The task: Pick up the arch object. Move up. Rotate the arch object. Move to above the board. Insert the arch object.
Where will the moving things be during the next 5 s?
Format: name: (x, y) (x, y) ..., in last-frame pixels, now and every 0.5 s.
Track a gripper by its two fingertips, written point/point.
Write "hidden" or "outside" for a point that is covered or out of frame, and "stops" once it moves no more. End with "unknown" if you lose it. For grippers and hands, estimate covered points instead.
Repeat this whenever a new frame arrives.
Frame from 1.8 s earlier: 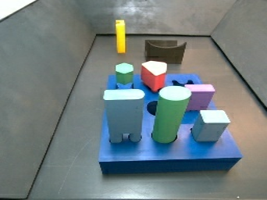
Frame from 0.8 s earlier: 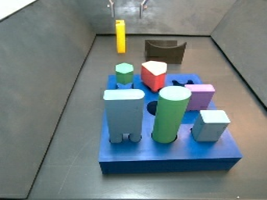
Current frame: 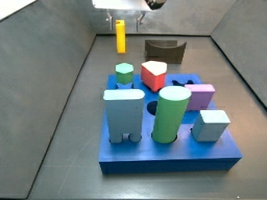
yellow arch block: (121, 37) (121, 37) (121, 35) (119, 35) (118, 27) (116, 19) (107, 11) (103, 1) stops
gripper: (137, 32)/(114, 31) (135, 38)/(113, 36) (128, 37)/(118, 36) (127, 36)/(117, 36) (127, 28)/(116, 27) (124, 21)/(113, 21) (117, 11)/(105, 11) outside outside outside outside

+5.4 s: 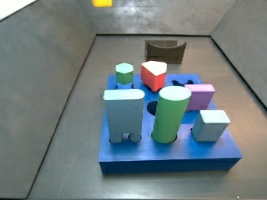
yellow arch block: (102, 0) (103, 0) (103, 0) (104, 5) (105, 18) (107, 29) (108, 39) (109, 45) stops
gripper: outside outside outside (105, 8)/(107, 4) (107, 23)/(108, 19) (108, 34)/(109, 29) (108, 45)/(111, 34) (107, 31)/(110, 21) (109, 25)/(106, 16) (114, 25)/(101, 17) (117, 24)/(97, 18)

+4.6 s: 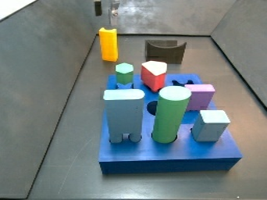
yellow arch block: (109, 45) (109, 45) (109, 45) (109, 45) (109, 45) (107, 43) (104, 41) (98, 26) (93, 13) (88, 0) (88, 0)
gripper: (114, 25)/(100, 17) (118, 23)/(97, 18) (120, 22)/(94, 19) (120, 23)/(93, 22) (120, 33)/(94, 32) (120, 42)/(95, 41) (110, 40)/(99, 40) (104, 26)/(92, 24) (99, 10)/(87, 9) outside outside

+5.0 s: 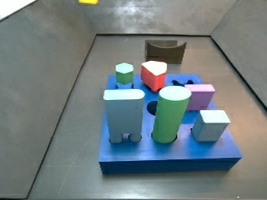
yellow arch block: (88, 0) hidden hidden hidden hidden (149, 0) (160, 10) (171, 18) (179, 24) (183, 32) (182, 39)
gripper: outside outside outside outside outside outside outside (186, 18)/(165, 19) (191, 20)/(170, 21) (195, 31)/(175, 32) (192, 39)/(174, 39)

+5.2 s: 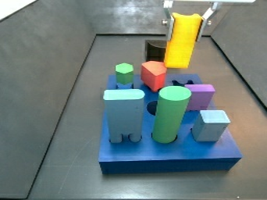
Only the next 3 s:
yellow arch block: (182, 40) (187, 41) (193, 42) (196, 43) (194, 46) (193, 53) (192, 59)
gripper: (193, 41)/(174, 41) (197, 43)/(179, 44) (204, 42)/(186, 43) (207, 46)/(189, 47) (204, 48)/(187, 48) (204, 50)/(186, 50) (206, 58)/(189, 58)

